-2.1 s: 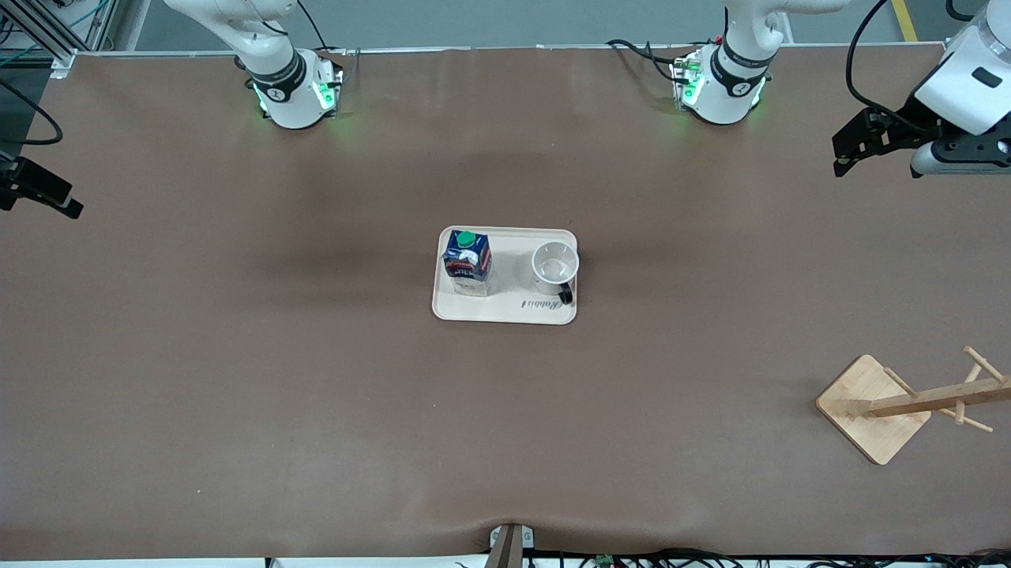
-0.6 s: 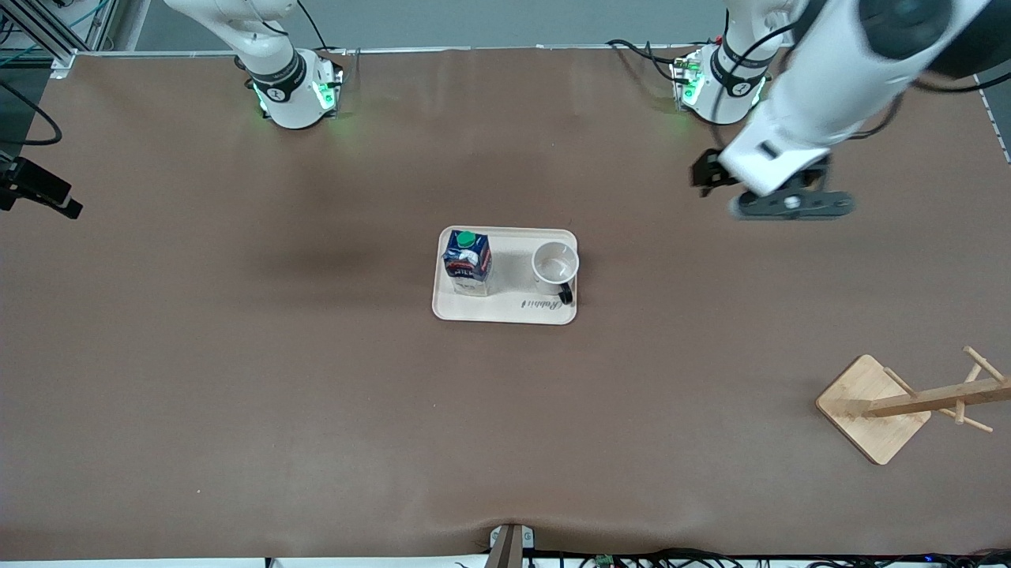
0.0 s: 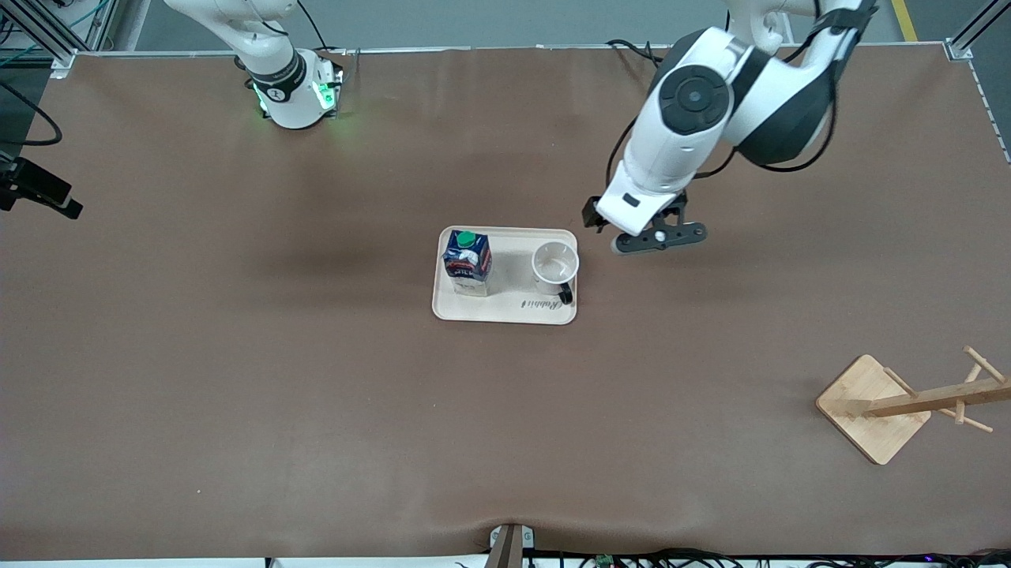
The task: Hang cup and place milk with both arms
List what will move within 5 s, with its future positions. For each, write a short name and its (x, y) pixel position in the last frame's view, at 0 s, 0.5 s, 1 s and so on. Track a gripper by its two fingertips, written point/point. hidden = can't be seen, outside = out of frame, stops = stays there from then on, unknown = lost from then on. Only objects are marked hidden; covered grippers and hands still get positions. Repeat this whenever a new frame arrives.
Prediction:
white smiley mug with black handle: (554, 267) (554, 267) (554, 267) (551, 270) (559, 282) (602, 297) (662, 312) (749, 307) (836, 301) (912, 290) (943, 299)
robot's left gripper: (599, 227)/(650, 220) (562, 245)/(606, 231) (551, 268)/(584, 253) (556, 266)/(574, 257) (565, 268)/(568, 267) (625, 281)/(628, 280) (686, 301)/(690, 300) (768, 312)/(772, 311) (867, 300)/(871, 300) (955, 286)/(960, 287) (992, 298)/(997, 299)
robot's right gripper: (14, 205)/(77, 213) (14, 205)/(77, 213) (14, 205)/(77, 213) (14, 205)/(77, 213) (14, 205)/(77, 213) (15, 205)/(77, 213) (17, 206)/(78, 214) (69, 240)/(124, 246) (169, 222)/(218, 218) (282, 216)/(333, 214) (371, 221)/(420, 230)

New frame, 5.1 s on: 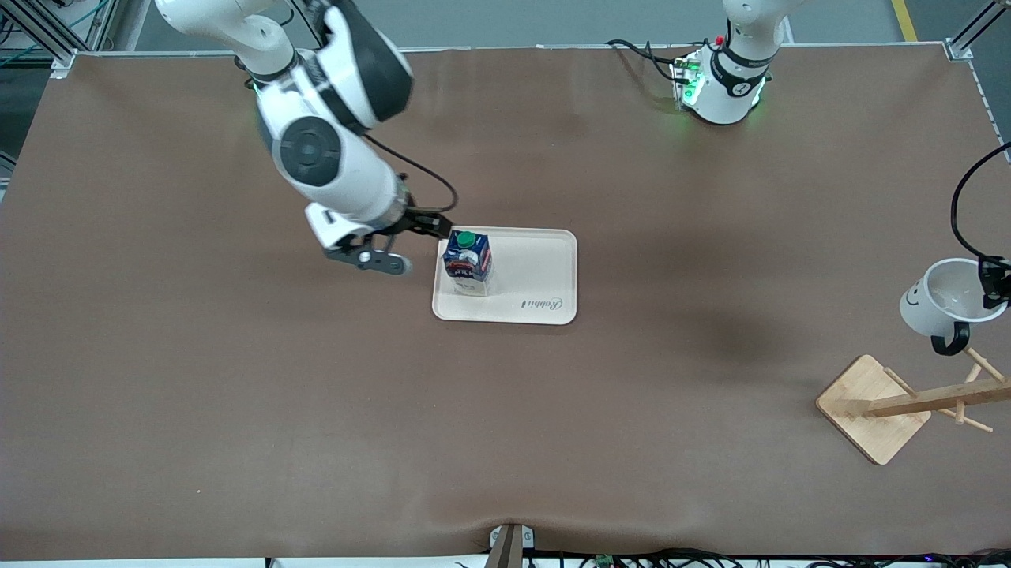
white smiley mug with black handle: (949, 301) (954, 313) (963, 318) (958, 342) (952, 357) (948, 367) stops
blue milk carton with green cap: (468, 262) (468, 262) (468, 262) (469, 262) (469, 262) (466, 263) (463, 263) (371, 273) (262, 293) (170, 309) (179, 289)
robot's left gripper: (989, 303)/(994, 304) (993, 316)/(998, 317) (1006, 321)/outside (1003, 326)/outside (980, 323)/outside (948, 318)/outside (912, 308)/(977, 309) (883, 283)/(948, 281) (890, 285)/(955, 280) (883, 275)/(949, 271) (862, 249)/(932, 247)
robot's right gripper: (391, 223)/(439, 234) (460, 225)/(503, 239) (450, 225)/(493, 239) (444, 224)/(487, 238) (436, 236)/(480, 249) (455, 249)/(493, 259) (449, 247)/(482, 259) (357, 259)/(388, 278) (219, 290)/(254, 300) (125, 299)/(156, 306) (142, 280)/(172, 286)

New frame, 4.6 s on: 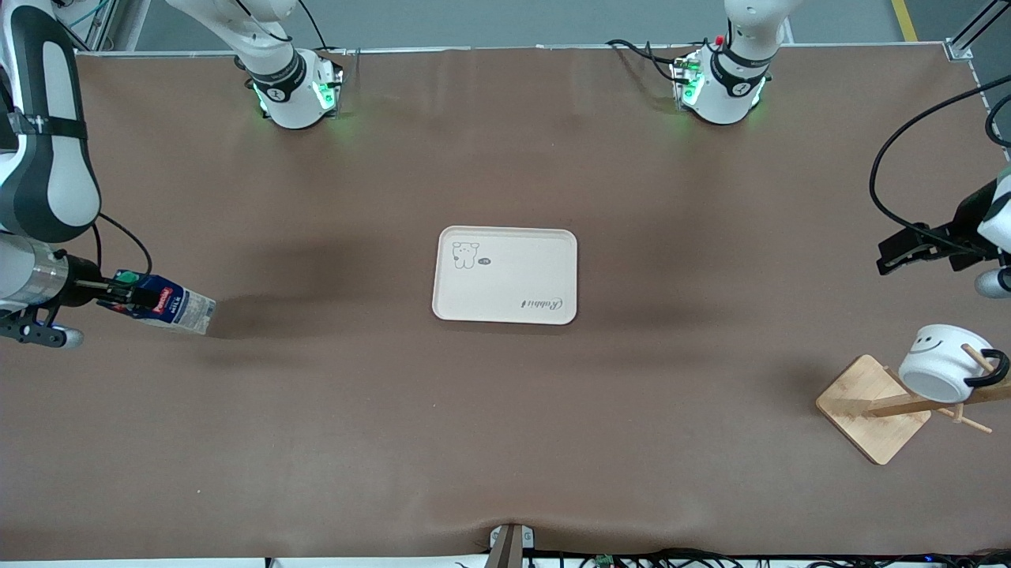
blue milk carton with green cap: (166, 303) (183, 286) (191, 282) (198, 282) stops
robot's left gripper: (882, 268)/(949, 265) (851, 245)/(922, 244) (827, 234)/(897, 234) (830, 220)/(900, 219) (824, 221)/(892, 221) (828, 222)/(897, 222) (832, 217)/(902, 216) (830, 217)/(899, 217) (834, 216)/(903, 217) (851, 218)/(920, 218) (851, 218)/(921, 218)
robot's right gripper: (126, 293)/(157, 300) (146, 279)/(176, 284) (156, 277)/(185, 281) (164, 275)/(192, 278) (152, 276)/(193, 279) (109, 300)/(157, 301) (14, 314)/(80, 311) (6, 249)/(72, 243) (16, 206)/(85, 198) (1, 201)/(76, 192) outside/(71, 188)

